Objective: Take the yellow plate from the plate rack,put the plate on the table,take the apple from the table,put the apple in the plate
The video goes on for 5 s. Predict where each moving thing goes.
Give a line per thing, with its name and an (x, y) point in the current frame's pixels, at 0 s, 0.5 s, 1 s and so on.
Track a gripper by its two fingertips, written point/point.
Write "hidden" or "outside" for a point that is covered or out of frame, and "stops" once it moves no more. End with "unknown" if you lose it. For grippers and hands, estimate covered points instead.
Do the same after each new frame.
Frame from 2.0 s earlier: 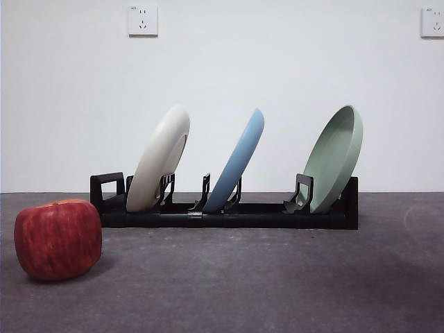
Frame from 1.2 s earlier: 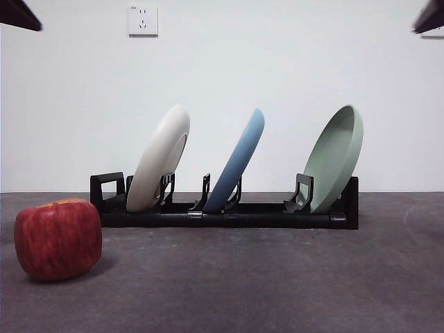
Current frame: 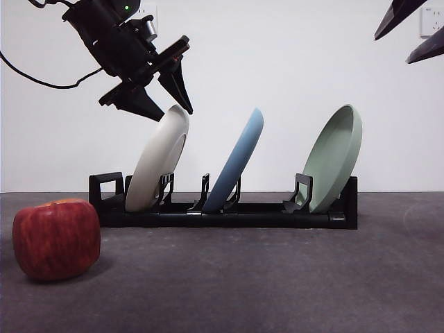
pale cream plate: (158, 159) (159, 107) (177, 44) (228, 111) (263, 247) (264, 257) stops
red apple: (58, 239) (58, 239) (58, 239) (58, 239) (58, 239) (58, 239) (58, 239) (58, 239) (60, 239) (99, 221) (267, 127)
left gripper: (163, 121)/(191, 114) (175, 105)/(187, 108) outside (284, 79)/(293, 78) (311, 240)/(330, 253) (300, 171)/(361, 189) outside outside outside outside outside
right gripper: (375, 40)/(407, 63) (375, 40)/(407, 63) (375, 36)/(406, 59) (373, 26)/(405, 49) (373, 25)/(405, 49) (355, 22)/(387, 48) (265, 7)/(304, 44) (144, 37)/(205, 82) (10, 188)/(97, 185) (55, 249)/(133, 226) (231, 152)/(299, 133)

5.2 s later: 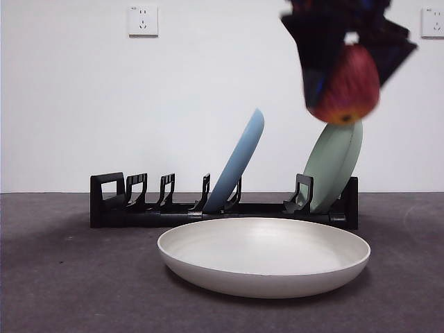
red apple: (343, 85) (308, 162) (280, 203) (273, 224) (272, 232) (269, 232) stops
right gripper: (310, 109)/(373, 92) (273, 182)/(335, 172) (245, 224)/(307, 211) (235, 245)/(303, 230) (227, 246)/(305, 233) (221, 157)/(293, 162) (300, 54)/(330, 62) (403, 39)/(408, 44) (438, 50)/(442, 57) stops

